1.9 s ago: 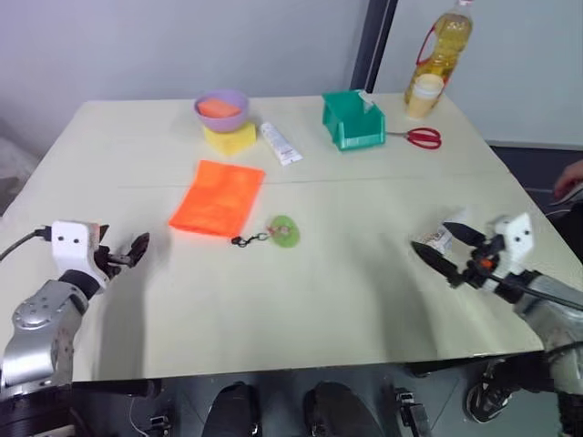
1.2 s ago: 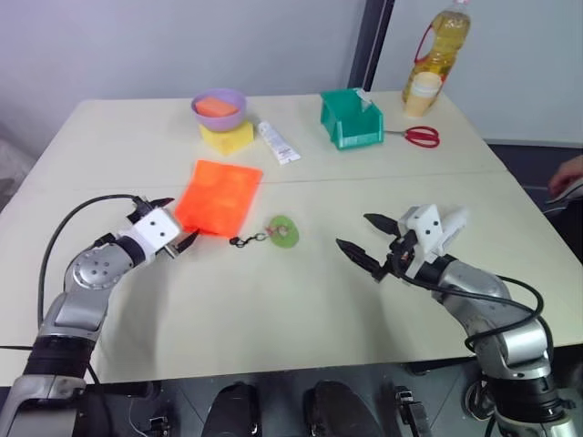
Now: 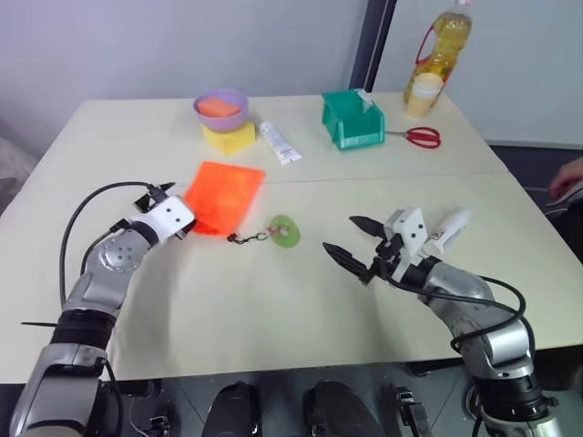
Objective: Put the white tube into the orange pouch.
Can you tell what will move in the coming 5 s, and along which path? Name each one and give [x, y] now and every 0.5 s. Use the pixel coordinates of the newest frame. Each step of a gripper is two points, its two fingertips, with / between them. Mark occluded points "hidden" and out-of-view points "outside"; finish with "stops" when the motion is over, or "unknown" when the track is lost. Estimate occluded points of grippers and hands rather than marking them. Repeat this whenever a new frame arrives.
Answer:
white tube: [446, 232] [447, 232] [444, 232] [444, 232] [441, 228] [440, 225] [375, 229] [254, 238] [224, 223] [243, 217] [254, 225]
orange pouch: [220, 198] [222, 197] [223, 193] [222, 192] [220, 194] [219, 195] [220, 193] [221, 190] [224, 185] [221, 188] [226, 192]
left gripper: [176, 183]/[200, 217] [197, 197]/[201, 204] [205, 200]/[208, 207] [201, 194]/[205, 202] [197, 199]/[201, 205] [194, 202]/[198, 207] [197, 199]/[200, 203] [201, 192]/[205, 198] [212, 178]/[216, 184] [207, 202]/[209, 206] [218, 208]/[220, 210]
right gripper: [322, 242]/[349, 218] [348, 240]/[375, 220] [429, 233]/[458, 225] [417, 232]/[450, 218] [423, 233]/[452, 225] [428, 233]/[453, 230] [371, 241]/[391, 234] [263, 256]/[276, 239] [238, 243]/[251, 230] [249, 235]/[262, 223] [260, 243]/[274, 229]

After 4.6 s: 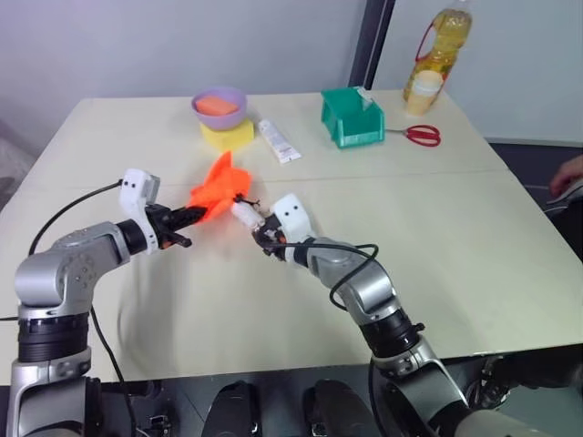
white tube: [248, 216] [258, 227] [273, 239] [261, 231] [240, 217] hidden [225, 225] [225, 227] [226, 226] [230, 225] hidden
orange pouch: [220, 188] [226, 193] [229, 195] [227, 195] [224, 198] [220, 208] [219, 212] [219, 212] [221, 213] [229, 213] [238, 216]
green drawstring tag: hidden hidden [274, 222] [275, 222] hidden hidden [274, 221] [275, 221] [283, 220] [325, 216] [349, 212]
left gripper: [206, 208]/[208, 210] [219, 208]/[221, 210] [225, 208]/[227, 210] [231, 212]/[232, 215] [240, 210]/[242, 214] [236, 215]/[238, 219] [217, 215]/[218, 217] [218, 218]/[219, 220] [221, 216]/[226, 219] [210, 206]/[232, 215] [230, 199]/[251, 217]
right gripper: [252, 234]/[264, 221] [263, 246]/[277, 232] [280, 259]/[295, 244] [262, 246]/[278, 233] [245, 225]/[255, 210] [234, 235]/[247, 217] [258, 244]/[280, 217] [265, 244]/[284, 219] [279, 234]/[288, 218] [320, 226]/[327, 219] [348, 220]/[358, 212]

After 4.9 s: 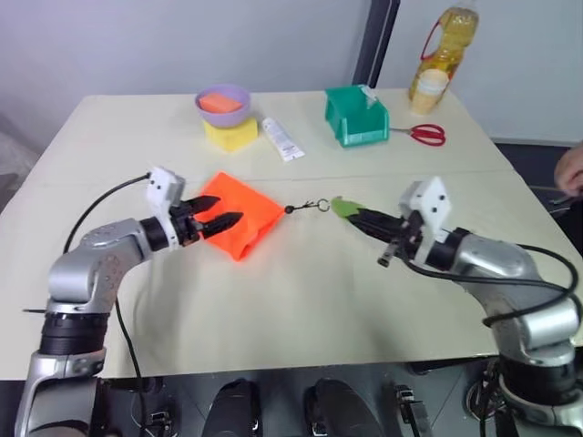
orange pouch: [237, 215] [241, 219] [243, 221] [245, 222] [248, 223] stops
green drawstring tag: [349, 209] [351, 221] [351, 236] [353, 258] [363, 252] [363, 251] [362, 252] [360, 253] stops
left gripper: [220, 198]/[243, 214] [269, 202]/[284, 230] [294, 209]/[300, 242] [296, 218]/[296, 250] [304, 224]/[302, 250] [303, 228]/[302, 247] [303, 225]/[302, 244] [303, 223]/[302, 242] [304, 227]/[303, 244] [307, 233]/[305, 249] [308, 242]/[307, 248]
right gripper: [347, 218]/[357, 209] [350, 231]/[360, 222] [350, 247]/[360, 237] [352, 270]/[358, 259] [362, 265]/[367, 255] [362, 264]/[367, 254] [360, 265]/[366, 255] stops

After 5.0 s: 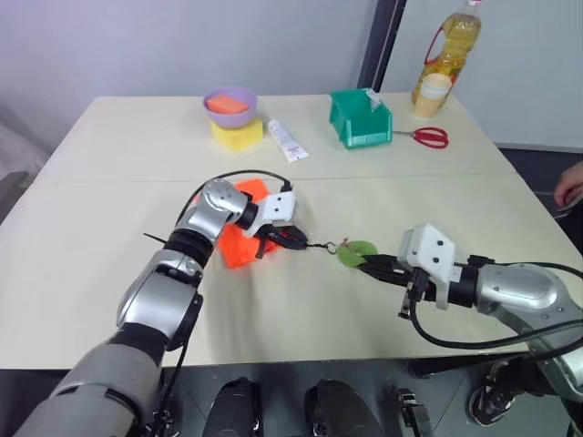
orange pouch: [249, 226] [249, 224] [247, 224] [249, 224] [250, 224] [250, 225] [254, 218] stops
green drawstring tag: [357, 254] [353, 256] [357, 253] [357, 244] [346, 262] [361, 274] [395, 237] [399, 224] [390, 225] [374, 250] [373, 260]
left gripper: [308, 242]/[307, 248] [295, 239]/[294, 245] [288, 236]/[286, 242] [265, 198]/[272, 224] [243, 197]/[256, 222] [251, 213]/[261, 240] [260, 220]/[269, 251] [281, 216]/[291, 244] [300, 209]/[312, 234] [277, 214]/[291, 235] [259, 221]/[275, 242]
right gripper: [356, 267]/[362, 256] [357, 266]/[363, 256] [364, 264]/[370, 254] [356, 256]/[363, 247] [348, 275]/[354, 265] [362, 287]/[367, 277] [398, 247]/[404, 239] [400, 233]/[406, 226] [388, 235]/[395, 227] [374, 262]/[380, 254] [374, 273]/[379, 264]

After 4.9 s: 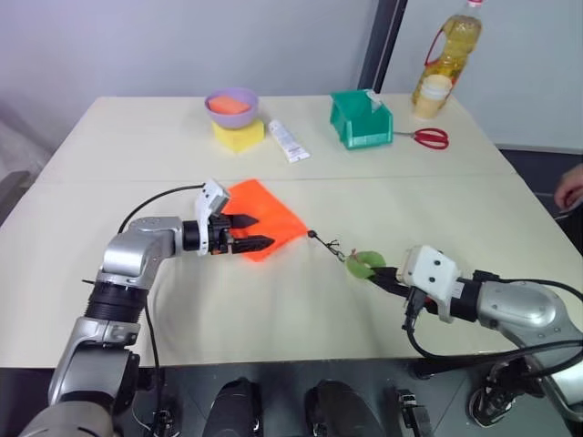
orange pouch: [256, 218] [258, 218] [259, 218] [260, 221] [259, 222] [259, 222] [259, 223] [257, 223] [251, 221] [242, 225] [245, 228]
green drawstring tag: [366, 265] [399, 242] [407, 229] [403, 229] [397, 233] [387, 233] [373, 229] [371, 234] [355, 243] [341, 249] [337, 252]
left gripper: [259, 220]/[275, 240] [259, 224]/[274, 247] [261, 226]/[274, 249] [315, 209]/[316, 241] [327, 219]/[324, 239] [324, 232]/[320, 237] [306, 224]/[304, 228] [307, 227]/[306, 249] [284, 240]/[284, 246] [265, 247]/[264, 256] [276, 235]/[270, 260]
right gripper: [367, 278]/[372, 269] [402, 253]/[410, 245] [410, 242]/[418, 236] [405, 241]/[413, 234] [396, 245]/[404, 239] [385, 246]/[392, 239] [370, 242]/[376, 235] [369, 249]/[374, 240] [355, 258]/[359, 249] [343, 264]/[346, 255] [339, 266]/[342, 257]

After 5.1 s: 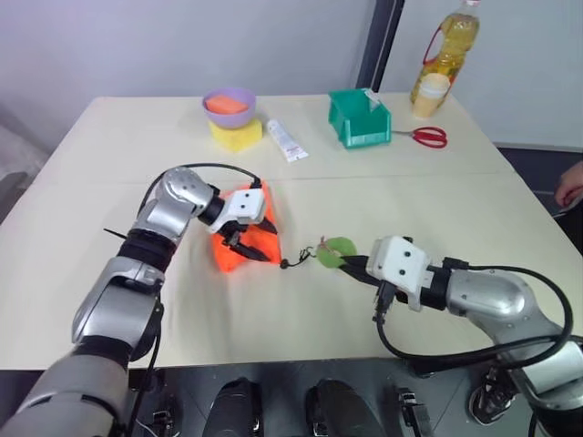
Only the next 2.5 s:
orange pouch: [246, 229] [246, 229] [245, 229] [244, 229] [240, 228] [232, 225]
green drawstring tag: [336, 252] [335, 253] [334, 254] [333, 253] [340, 255] [367, 253]
left gripper: [278, 233]/[271, 260] [293, 249]/[286, 275] [289, 253]/[283, 280] [287, 254]/[285, 277] [282, 260]/[281, 267] [262, 253]/[261, 259]
right gripper: [338, 267]/[342, 258] [336, 268]/[341, 258] [335, 269]/[340, 259] [335, 269]/[339, 259] [343, 269]/[347, 259] [374, 264]/[379, 255]

